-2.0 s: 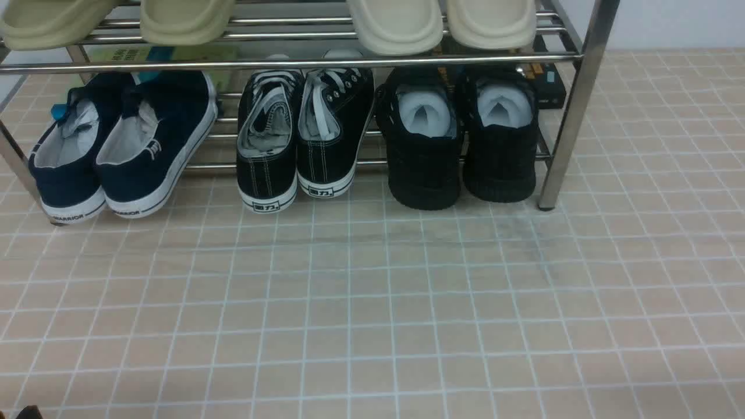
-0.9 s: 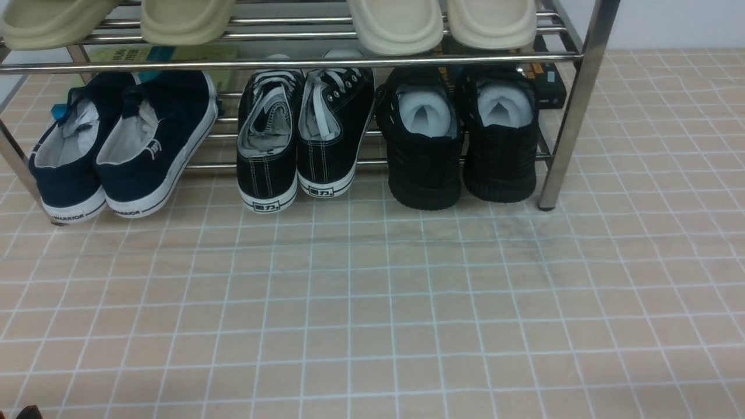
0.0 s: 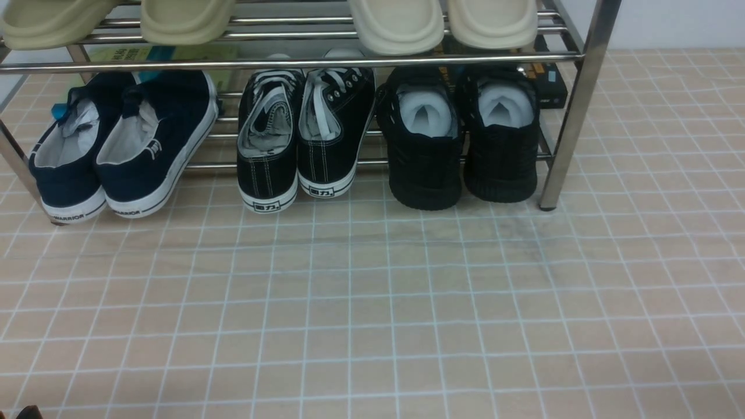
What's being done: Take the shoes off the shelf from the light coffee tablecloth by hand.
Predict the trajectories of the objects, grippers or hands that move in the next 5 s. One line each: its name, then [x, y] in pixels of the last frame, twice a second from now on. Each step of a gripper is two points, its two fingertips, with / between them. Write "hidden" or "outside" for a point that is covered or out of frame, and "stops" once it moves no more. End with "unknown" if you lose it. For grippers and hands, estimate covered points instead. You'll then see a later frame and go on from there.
black mesh sneaker: [421, 133] [421, 133] [421, 133] [421, 133] [421, 133] [423, 136] [425, 143] [428, 149] [440, 241] [438, 269] [423, 282]
robot's right gripper: outside outside [533, 272]/[535, 272] [424, 169]/[428, 168] [400, 119]/[422, 111] [394, 147]/[413, 138] [408, 134]/[410, 133] [412, 139]/[413, 138] [428, 241]/[430, 239] [413, 253]/[416, 251] [397, 278]/[399, 277]

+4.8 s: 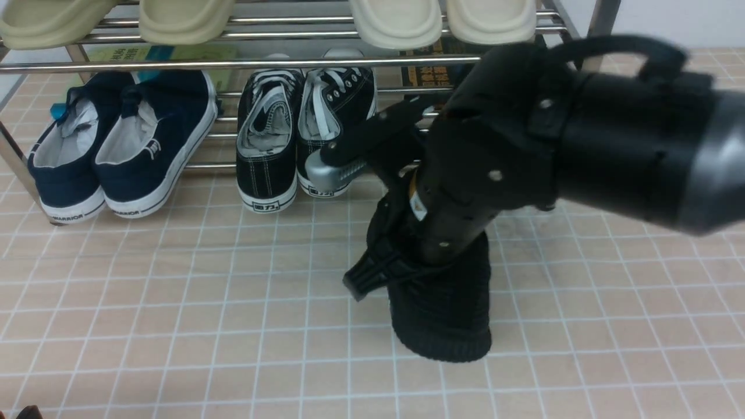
black mesh sneaker: [433, 271] [409, 299] [399, 311] stops
black mesh sneaker: [501, 129] [501, 129] [501, 129] [501, 129] [501, 129] [501, 129] [501, 136] [529, 183] [528, 225] [501, 263] [489, 280]
robot's right gripper: [406, 267]/[408, 266] [376, 284]/[384, 279] [363, 287]/[379, 276] [470, 162]/[477, 160] [464, 130]/[502, 118] [460, 123]/[496, 109] [467, 152]/[482, 146] [523, 158]/[524, 157] [503, 249]/[505, 248] [483, 277]/[488, 274] [452, 242]/[469, 234]

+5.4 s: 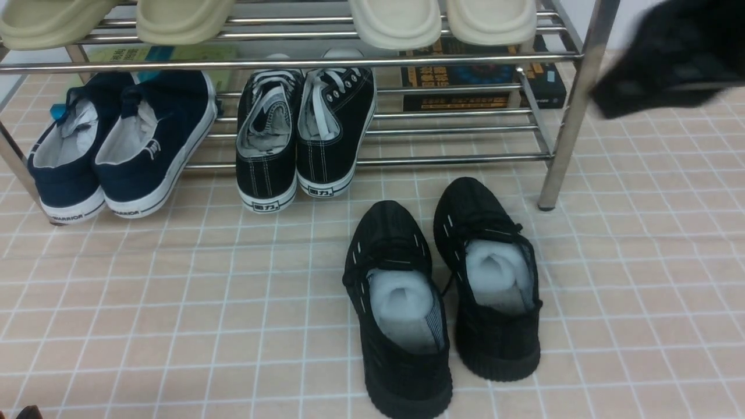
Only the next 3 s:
robot's right gripper: [598, 109]/[598, 109] [734, 275]/[735, 274] [721, 285]/[722, 283] [721, 286]/[723, 284] outside outside outside

